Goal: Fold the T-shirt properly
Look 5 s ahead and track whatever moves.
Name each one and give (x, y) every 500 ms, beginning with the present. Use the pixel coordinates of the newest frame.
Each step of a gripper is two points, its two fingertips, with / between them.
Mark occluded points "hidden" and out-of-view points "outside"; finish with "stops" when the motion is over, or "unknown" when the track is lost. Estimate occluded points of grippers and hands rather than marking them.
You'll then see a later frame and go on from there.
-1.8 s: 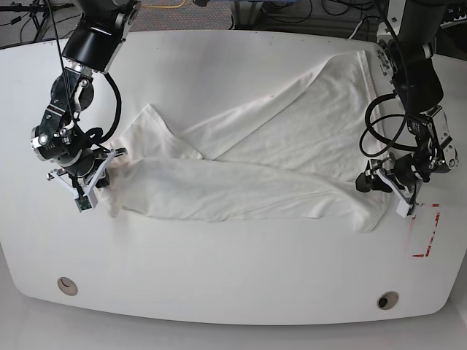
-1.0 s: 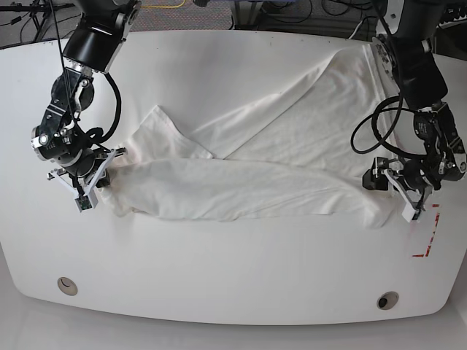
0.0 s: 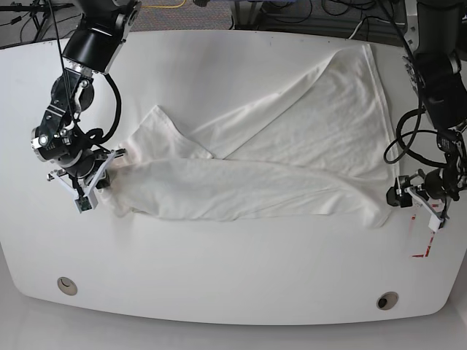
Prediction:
white T-shirt: (277, 151) (277, 151) (277, 151) (277, 151) (277, 151) (278, 150) (280, 148) (281, 153) (279, 170) (275, 186) (274, 208)
robot's left gripper: (417, 201)/(391, 204) (408, 196)/(384, 202) (393, 202)/(369, 206) (381, 202)/(358, 203) (375, 196)/(362, 197) (368, 194)/(367, 194) (381, 197)/(380, 196) (385, 205)/(384, 204) (405, 230)/(404, 230) (414, 229)/(412, 228) (422, 257)/(421, 256)
robot's right gripper: (105, 186)/(103, 187) (105, 186)/(103, 187) (105, 186)/(103, 187) (105, 186)/(103, 187) (105, 186)/(103, 187) (105, 186)/(103, 187) (105, 187)/(103, 187) (109, 191)/(107, 192) (104, 221)/(101, 222) (103, 223)/(101, 223) (96, 252)/(94, 252)

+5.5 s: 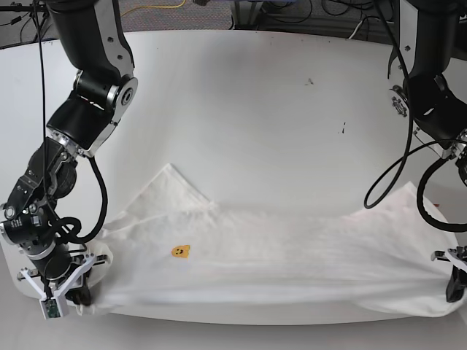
white T-shirt: (274, 255) (274, 292) (272, 281) (270, 238) (264, 205) (258, 180) (252, 157) (252, 146) (250, 132) stops
robot's left gripper: (451, 302)/(449, 302) outside outside (447, 282)/(446, 282) (424, 211)/(423, 210) (417, 143)/(416, 143) (417, 129)/(416, 129) (416, 115)/(415, 114) (423, 103)/(402, 96) (428, 106)/(403, 98) (443, 137)/(416, 128)
robot's right gripper: (84, 301)/(81, 301) outside outside (84, 270)/(82, 271) (90, 195)/(87, 195) (103, 145)/(101, 145) (108, 125)/(106, 126) (111, 103)/(109, 103) (113, 84)/(111, 84) (133, 66)/(94, 79) (122, 91)/(85, 101)

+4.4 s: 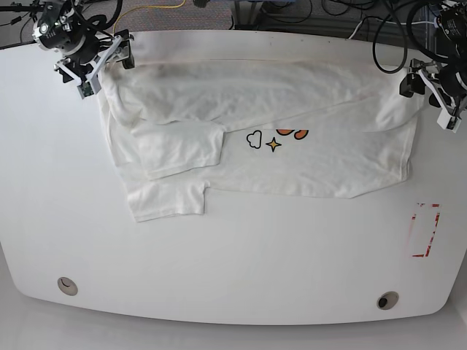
white T-shirt: (249, 130) (249, 130) (249, 130) (249, 130) (249, 129) (246, 126) (235, 116) (235, 116) (235, 116) (235, 116) (242, 113)
robot's left gripper: (428, 106)/(403, 97) (441, 130)/(415, 122) (458, 148)/(431, 142) (464, 141)/(437, 137) (460, 136)/(434, 132) (457, 129)/(431, 124) (454, 123)/(427, 118) (429, 120)/(402, 112) (417, 104)/(392, 95) (408, 94)/(391, 89) (410, 98)/(407, 97)
robot's right gripper: (130, 68)/(96, 79) (120, 82)/(82, 92) (137, 113)/(99, 123) (136, 104)/(102, 111) (118, 99)/(115, 100) (117, 82)/(114, 83) (105, 71)/(102, 72) stops

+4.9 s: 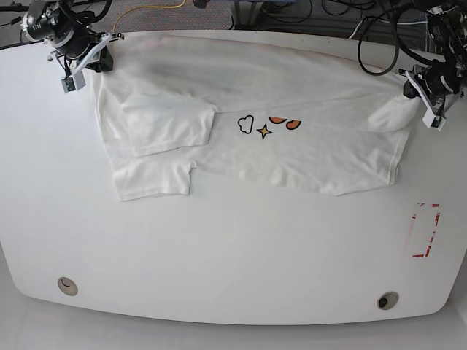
white T-shirt: (242, 114) (245, 110) (248, 107) (250, 106) (252, 105) stops
robot's left gripper: (409, 98)/(406, 98) (418, 101)/(415, 100) (430, 96)/(423, 93) (439, 88)/(417, 78) (452, 113)/(429, 101) (453, 117)/(430, 103) outside/(445, 141) (466, 173)/(441, 170) outside/(443, 173) outside/(444, 168) (466, 166)/(442, 163)
robot's right gripper: (107, 71)/(105, 72) (104, 72)/(102, 72) (103, 68)/(101, 69) (101, 71)/(98, 72) (115, 69)/(86, 80) (118, 77)/(90, 87) (123, 104)/(94, 113) (117, 148)/(90, 152) (108, 165)/(81, 166) (122, 144)/(96, 144) (136, 149)/(110, 148)

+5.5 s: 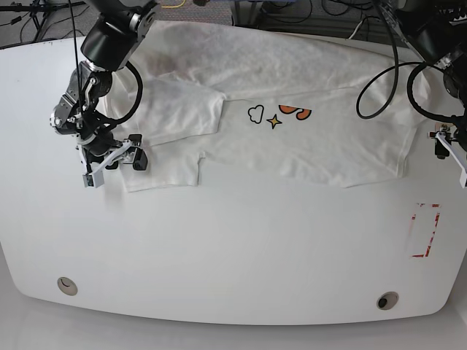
white T-shirt: (253, 104) (253, 104) (253, 104) (253, 104) (253, 104) (253, 104) (255, 106) (263, 120) (264, 129) (263, 132) (264, 133)
robot's left gripper: (465, 162)/(441, 159) (465, 159)/(440, 156) (457, 154)/(433, 151) (443, 168)/(419, 168) (423, 171)/(399, 173) (402, 177)/(378, 177) (384, 175)/(384, 175) (410, 179)/(410, 180) (418, 179)/(417, 179) (418, 179)/(417, 179) (424, 186)/(423, 186)
robot's right gripper: (142, 167)/(118, 164) (138, 171)/(126, 170) (148, 169)/(144, 170) (146, 169)/(146, 169) (146, 169)/(146, 169) (147, 169)/(146, 169) (143, 172)/(143, 172) (137, 188)/(136, 188) (135, 197)/(134, 197) (127, 202)/(127, 202) (123, 196)/(122, 196)

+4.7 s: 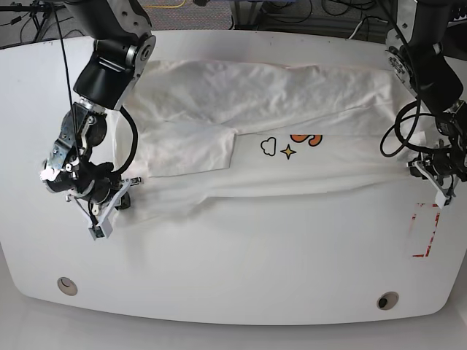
white T-shirt: (262, 133) (266, 133) (274, 125) (282, 112) (285, 104) (282, 98) (283, 97) (285, 98) (285, 98) (283, 100) (277, 110)
robot's left gripper: (416, 176)/(415, 176) (426, 183)/(425, 183) (438, 176)/(437, 176) (434, 157)/(433, 156) (436, 141)/(435, 141) (444, 132)/(430, 127) (448, 132)/(427, 124) (453, 145)/(430, 138) (448, 132)/(428, 130) (440, 117)/(421, 117) (437, 122)/(418, 121)
robot's right gripper: (124, 205)/(123, 205) (122, 188)/(121, 188) (126, 163)/(125, 163) (136, 133)/(135, 133) (140, 116)/(140, 116) (142, 106)/(141, 106) (154, 98)/(123, 110) (156, 115)/(125, 128) (157, 121)/(145, 125) (149, 111)/(141, 112) (143, 128)/(136, 130)

